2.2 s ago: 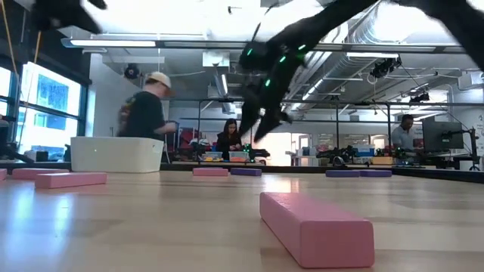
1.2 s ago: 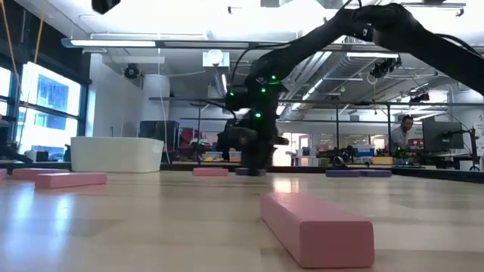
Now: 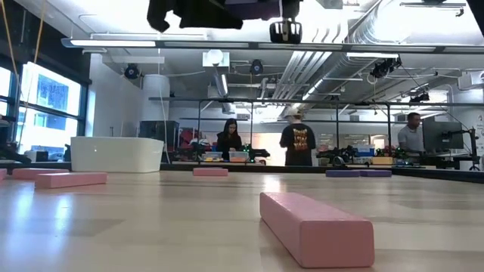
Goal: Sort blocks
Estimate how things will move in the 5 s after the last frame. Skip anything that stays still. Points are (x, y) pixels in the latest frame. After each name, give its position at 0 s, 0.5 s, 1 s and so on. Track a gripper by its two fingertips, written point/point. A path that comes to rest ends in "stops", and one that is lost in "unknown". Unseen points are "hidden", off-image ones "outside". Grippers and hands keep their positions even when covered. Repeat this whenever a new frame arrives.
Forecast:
purple block: (253, 9) (252, 4) (216, 45) hidden hidden hidden hidden hidden hidden hidden hidden
purple block: (343, 174) (343, 174) (343, 174) (343, 174) (343, 174) (343, 174) (343, 174) (343, 174) (343, 174) (340, 175) (329, 179)
robot's left gripper: (245, 16)/(241, 24) (251, 13)/(250, 14) (214, 53)/(213, 54) outside outside outside (94, 30)/(97, 3) (120, 32)/(128, 9) (124, 29)/(132, 4) stops
robot's right gripper: (266, 15)/(266, 15) (262, 8)/(262, 11) outside/(270, 11) (284, 44)/(285, 63) (294, 59)/(292, 78) (327, 40)/(324, 62) (337, 113)/(348, 120) (331, 154)/(341, 154) (335, 160)/(336, 160) (351, 172)/(352, 172) (338, 170)/(338, 170)

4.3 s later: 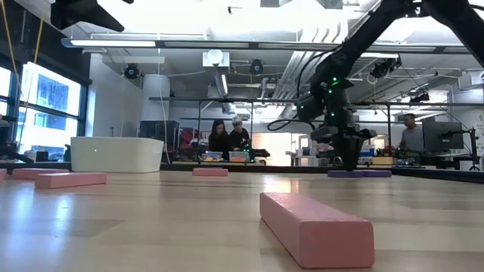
purple block: (345, 174) (333, 177) (322, 181) (310, 184) (310, 184) (310, 184) (287, 136) (210, 36) (201, 12) (212, 8) (220, 6)
robot's left gripper: (124, 29)/(132, 4) (125, 28)/(132, 4) (126, 28)/(132, 4) (127, 26)/(131, 3) (131, 20)/outside (131, 20)/outside (136, 17)/outside (161, 11)/outside (186, 4)/(171, 12) outside outside/(205, 5)
robot's right gripper: (353, 171)/(353, 171) (342, 170)/(342, 170) (333, 172)/(333, 172) (304, 123)/(304, 123) (308, 155)/(296, 157) (320, 189)/(293, 187) (300, 166)/(299, 167) (202, 37)/(202, 37) outside (218, 5)/(218, 5) (217, 4)/(217, 4)

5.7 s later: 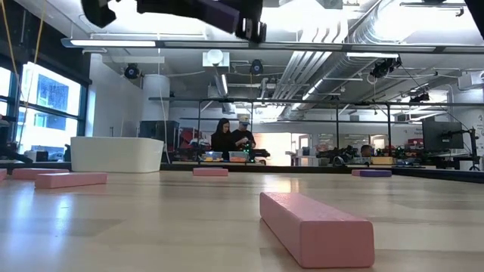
purple block: (213, 13) (54, 21) hidden hidden hidden hidden hidden hidden hidden hidden hidden
purple block: (376, 173) (376, 173) (376, 173) (376, 173) (376, 173) (376, 173) (376, 173) (376, 173) (373, 173) (354, 174) (345, 180)
robot's left gripper: (207, 8)/(205, 10) (47, 9)/(43, 5) outside outside outside (76, 17)/outside (96, 28)/outside (97, 28)/outside (104, 32)/(112, 5) (106, 33)/(115, 7) (135, 35)/(143, 15)
robot's right gripper: outside (221, 0)/(223, 27) (220, 37)/(223, 57) (257, 52)/(256, 70) (288, 88)/(291, 99) (341, 129)/(353, 133) (375, 156)/(375, 156) (376, 163)/(376, 163) (377, 166)/(377, 166) (361, 176)/(361, 176) (339, 178)/(339, 178)

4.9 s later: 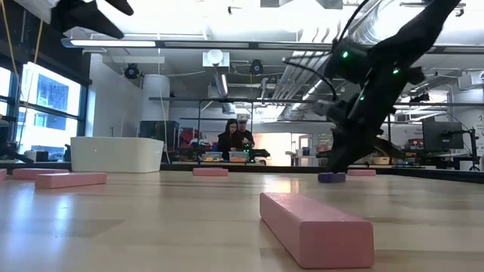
purple block: (332, 178) (399, 189) (386, 186) (389, 186) (391, 186) (383, 168) (331, 80) (288, 9) (283, 7) (279, 6) (275, 5)
robot's left gripper: (125, 36)/(133, 15) (169, 42)/(174, 25) (174, 46)/(178, 25) (175, 47)/(180, 27) (178, 45)/(182, 26) (181, 44)/(182, 26) (215, 21)/(216, 17) (255, 7)/(244, 24) (265, 3)/(255, 19) (272, 11)/(264, 26) (278, 0)/(276, 4)
robot's right gripper: (337, 178)/(337, 178) (402, 187)/(402, 187) (336, 164)/(336, 164) (387, 151)/(387, 151) (382, 163)/(411, 170) (403, 200)/(431, 203) (328, 103)/(328, 103) (289, 20)/(289, 21) (284, 23)/(284, 23) (293, 9)/(293, 9) (296, 12)/(296, 12)

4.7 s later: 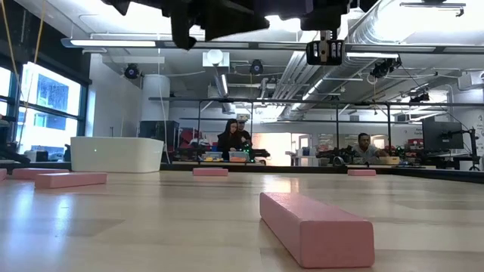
purple block: (277, 5) (274, 5) (211, 19) (121, 42) hidden hidden hidden hidden hidden hidden hidden
robot's left gripper: (274, 7)/(267, 20) (276, 5)/(275, 6) (232, 43)/(230, 44) outside outside outside (170, 92)/(181, 82) (198, 147)/(207, 145) (200, 170)/(209, 171) (199, 170)/(201, 169) (198, 64)/(198, 62)
robot's right gripper: (294, 11)/(294, 11) (298, 8)/(298, 8) outside/(287, 2) (241, 32)/(245, 56) (225, 28)/(225, 54) (243, 5)/(239, 32) outside/(257, 5) (246, 1)/(251, 23) outside/(251, 21) (246, 1)/(252, 23) (247, 4)/(251, 24)

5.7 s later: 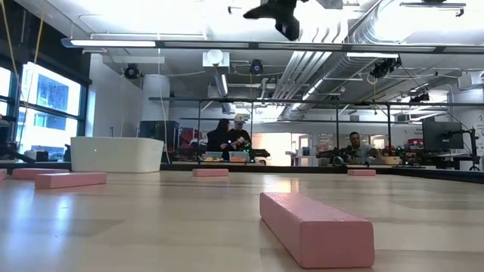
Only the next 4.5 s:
pink block: (71, 180) (71, 180) (71, 180) (71, 180) (81, 172) (102, 166) (114, 175) (114, 175) (127, 175) (144, 132)
robot's left gripper: outside outside outside (90, 143)/(110, 142) (80, 166)/(103, 170) (72, 185)/(98, 187) (96, 151)/(113, 149) (116, 167)/(126, 169) (114, 179)/(122, 183) (133, 134)/(134, 134)
robot's right gripper: outside/(245, 14) outside outside outside outside outside outside outside stops

